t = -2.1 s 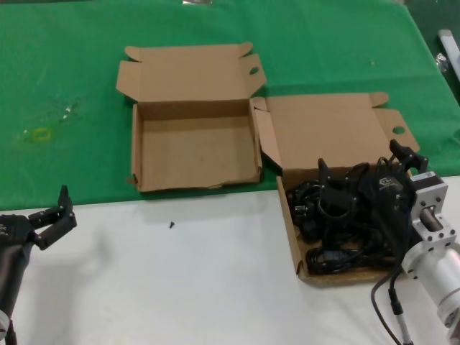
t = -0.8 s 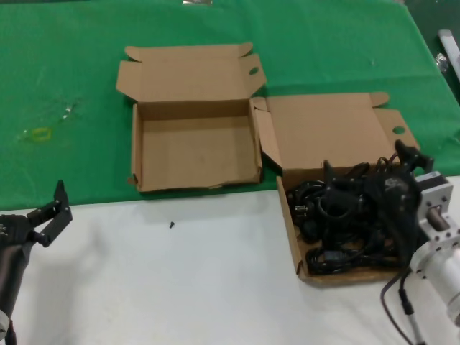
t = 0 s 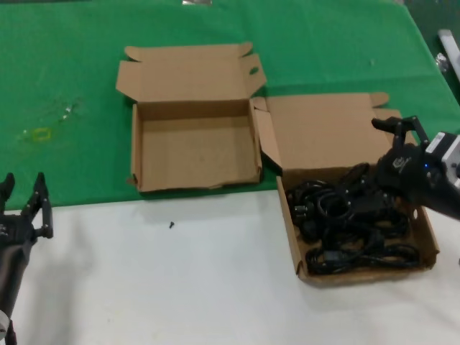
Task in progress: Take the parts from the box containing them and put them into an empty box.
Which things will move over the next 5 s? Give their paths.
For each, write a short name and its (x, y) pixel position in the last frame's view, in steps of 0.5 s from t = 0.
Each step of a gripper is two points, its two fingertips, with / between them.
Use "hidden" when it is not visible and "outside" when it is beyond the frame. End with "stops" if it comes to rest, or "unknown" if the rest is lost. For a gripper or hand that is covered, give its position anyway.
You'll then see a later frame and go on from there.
bundled black power cord: (345, 193) (345, 193) (345, 193) (345, 193) (345, 192) (347, 187) (345, 176) (325, 136) (259, 128) (209, 131) (196, 134)
robot's left gripper: (10, 182)/(44, 179) (22, 179)/(33, 178) stops
robot's right gripper: (333, 180)/(376, 123) (352, 208)/(365, 137) (371, 214)/(368, 145) (373, 210)/(367, 150) (368, 203)/(365, 158) (361, 192)/(360, 174) (363, 173)/(363, 161) (333, 135)/(334, 122) (266, 125)/(267, 112) (215, 128)/(216, 116) (202, 130)/(202, 119)

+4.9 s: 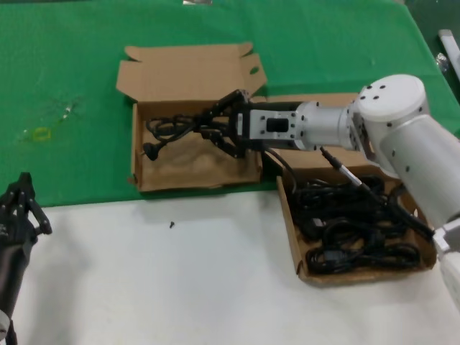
bundled black power cord: (195, 133) (200, 141) (199, 146) stops
robot's left gripper: (25, 178)/(30, 178) (25, 178)/(30, 178) (25, 178)/(30, 178) (25, 178)/(30, 178) (25, 179)/(31, 178) (20, 179)/(35, 178) (5, 183)/(48, 180) outside/(59, 184) outside/(64, 187) stops
robot's right gripper: (201, 129)/(202, 118) (204, 136)/(204, 124) (207, 145)/(207, 117) (222, 148)/(224, 100) (230, 153)/(235, 89) (230, 157)/(247, 92) (237, 159)/(270, 100) (255, 160)/(302, 112) (283, 162)/(342, 127) (320, 164)/(387, 144) (325, 164)/(393, 147)

